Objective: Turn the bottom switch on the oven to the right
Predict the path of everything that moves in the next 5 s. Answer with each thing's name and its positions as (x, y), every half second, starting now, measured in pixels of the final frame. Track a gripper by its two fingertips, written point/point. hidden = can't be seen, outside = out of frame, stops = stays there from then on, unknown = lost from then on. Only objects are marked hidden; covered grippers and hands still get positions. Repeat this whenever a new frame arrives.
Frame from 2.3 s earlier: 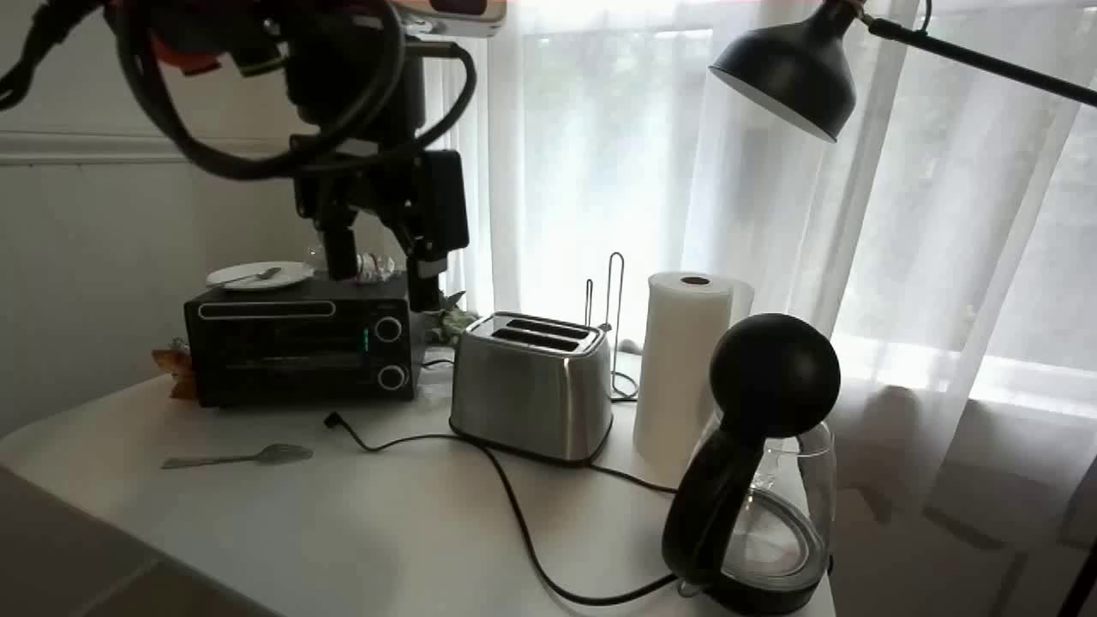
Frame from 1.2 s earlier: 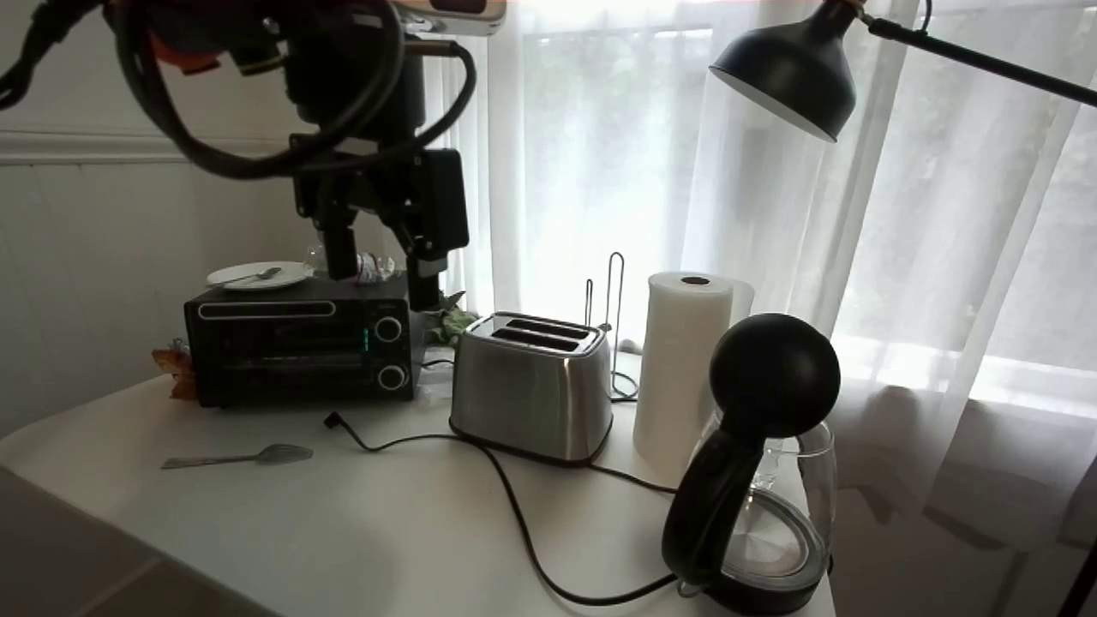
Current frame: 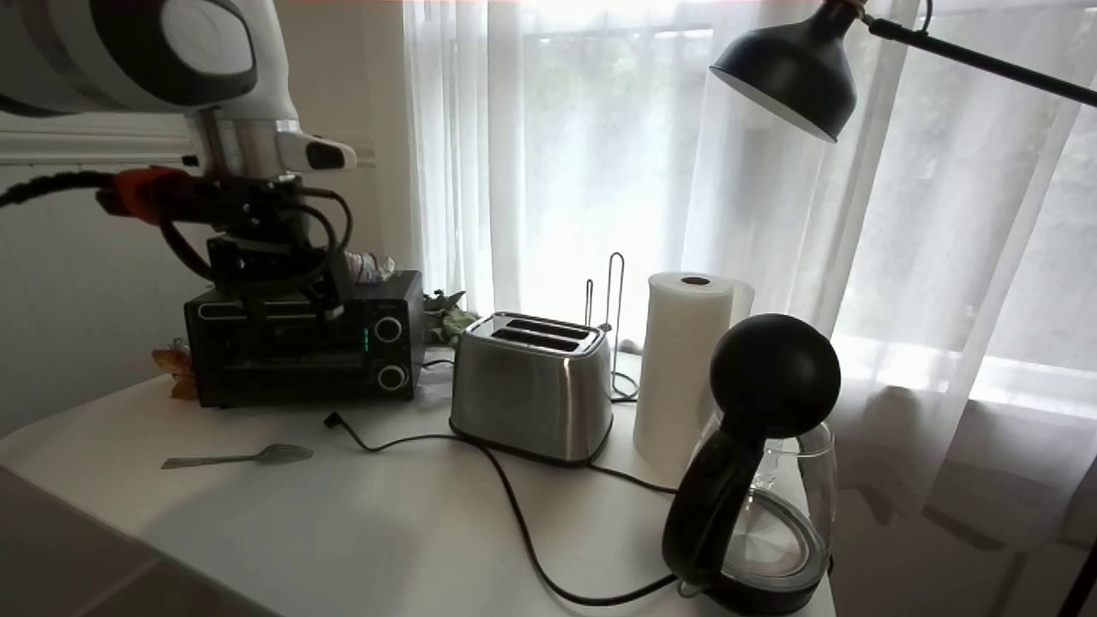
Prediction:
gripper: (329, 336)/(265, 328) (364, 348)/(308, 337) (366, 351)/(315, 338) (367, 350)/(315, 337) (372, 361)/(321, 351) (384, 370)/(334, 361) (403, 376)/(353, 368) (410, 377)/(365, 373) (408, 377)/(373, 375) stops

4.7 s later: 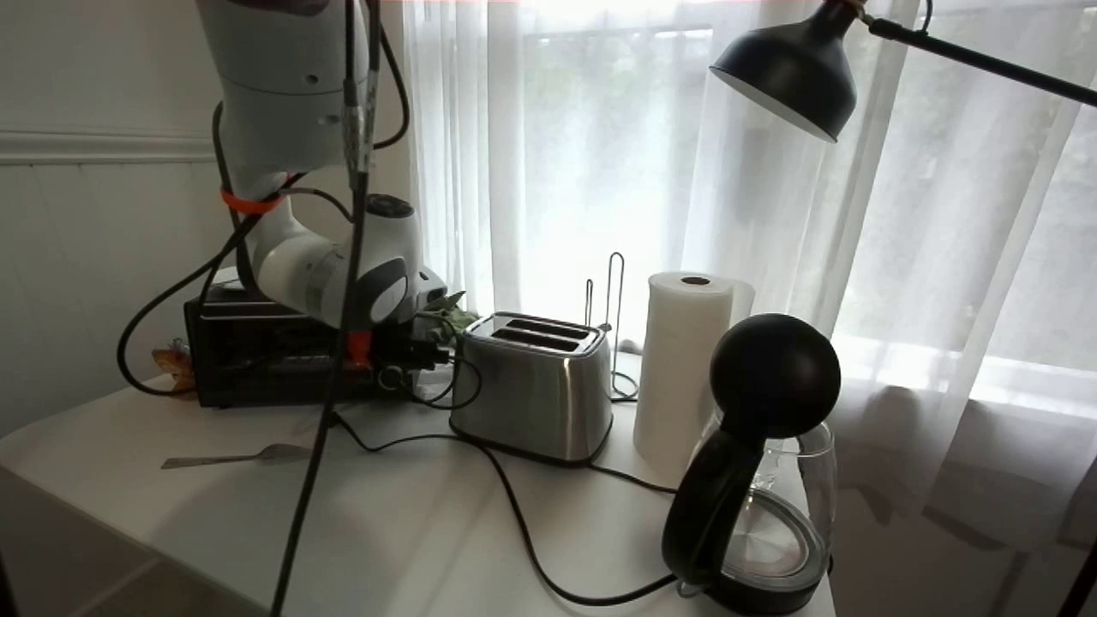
gripper: (403, 379)/(379, 376) (402, 383)/(379, 375) (399, 384)/(379, 371) (404, 385)/(376, 367) (413, 390)/(371, 365) (397, 374)/(348, 359) (396, 341)/(342, 340) (421, 342)/(367, 349) (415, 351)/(361, 358) (401, 370)/(347, 377) (397, 373)/(345, 379)

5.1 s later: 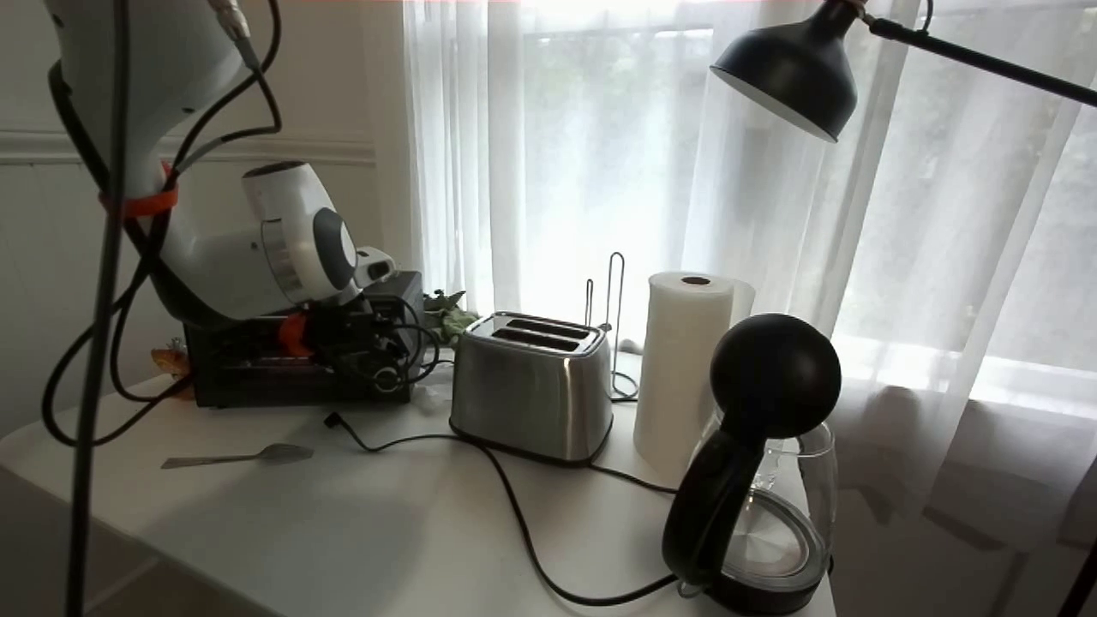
gripper: (398, 373)/(346, 379) (402, 377)/(352, 383) (411, 377)/(364, 383) (399, 382)/(366, 386) (400, 382)/(371, 386) (400, 381)/(375, 386) (399, 383)/(374, 384) (397, 388)/(373, 382) (396, 391)/(373, 381) (398, 398)/(363, 381) (404, 389)/(356, 374)

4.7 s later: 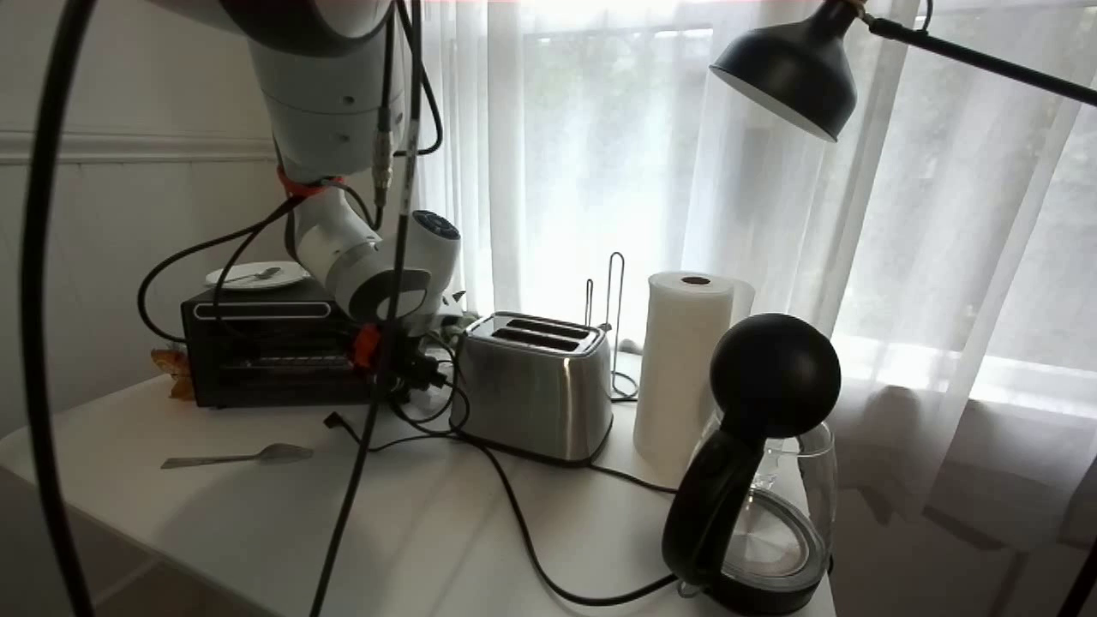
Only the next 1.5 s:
gripper: (402, 397)/(357, 378) (406, 380)/(356, 369) (384, 345)/(329, 338) (366, 299)/(309, 292)

